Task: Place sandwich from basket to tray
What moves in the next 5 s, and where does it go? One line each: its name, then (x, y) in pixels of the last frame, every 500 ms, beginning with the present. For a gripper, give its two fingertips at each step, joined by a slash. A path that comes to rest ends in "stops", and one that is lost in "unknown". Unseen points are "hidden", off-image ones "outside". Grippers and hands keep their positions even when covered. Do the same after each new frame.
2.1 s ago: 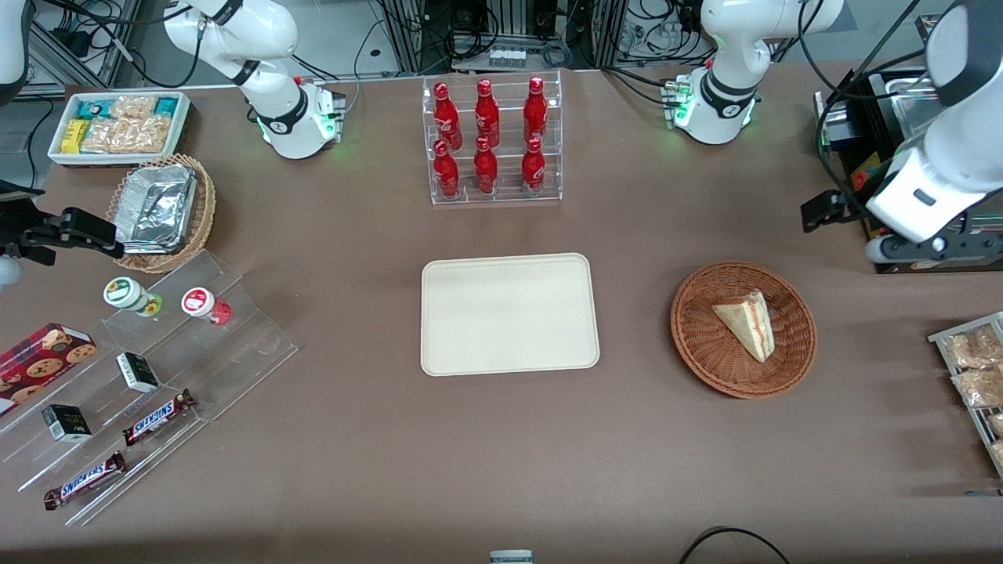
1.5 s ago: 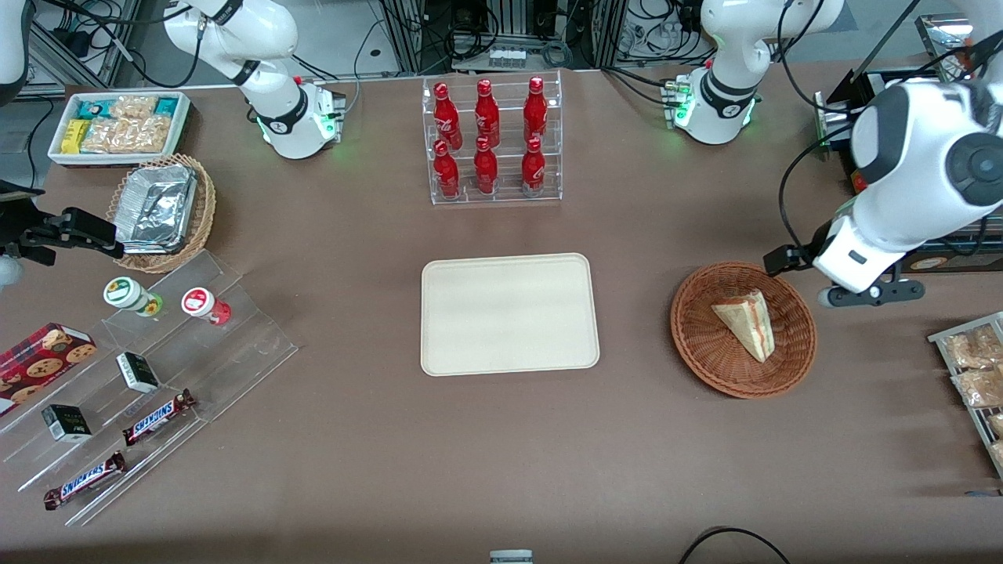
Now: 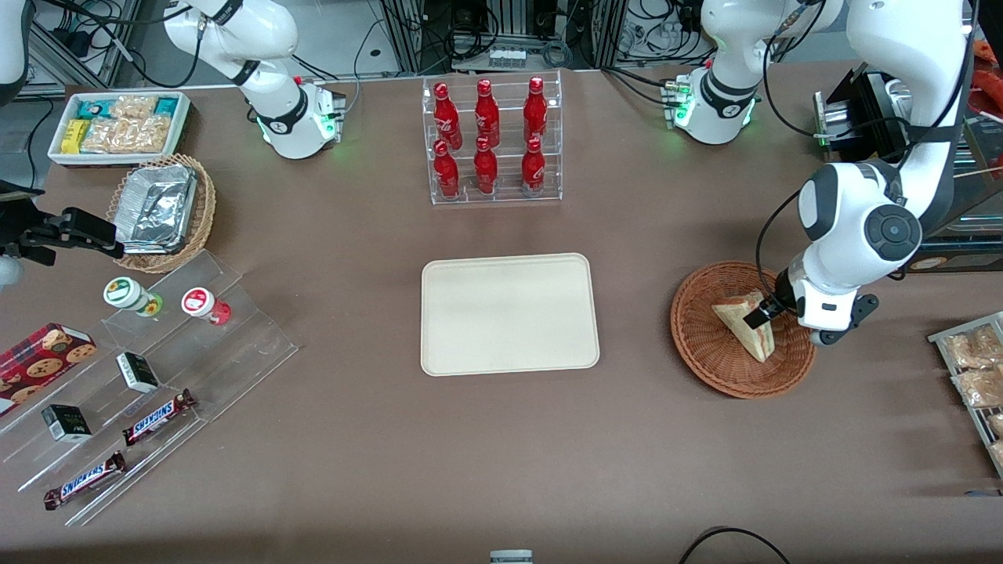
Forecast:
triangular sandwich: (748, 323) (748, 323) (748, 323) (734, 319) (711, 314) (688, 308) (641, 304) (581, 303) (537, 306) (519, 312) (510, 316)
gripper: (749, 321)/(781, 295) (744, 320)/(775, 294) (737, 320)/(766, 296) (742, 314)/(754, 305) (741, 305)/(747, 301) (699, 293)/(705, 290) (641, 275)/(648, 274) (578, 272)/(586, 272) (531, 281)/(538, 281) (511, 292)/(518, 291) (508, 299)/(515, 299)

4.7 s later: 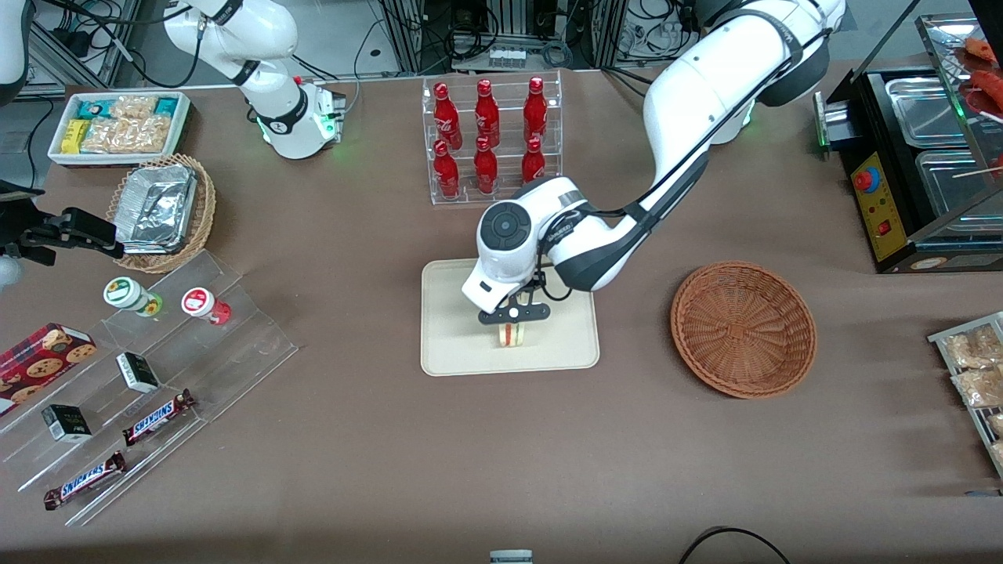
gripper: (508, 295)/(515, 294) (507, 300)/(513, 299) (505, 299)/(513, 298) (490, 300)/(525, 296) (493, 301)/(539, 295) (526, 294)/(575, 291) (586, 305)/(638, 296) (629, 314)/(683, 304) (692, 293)/(748, 292) (774, 248)/(832, 254) (812, 215)/(872, 219)

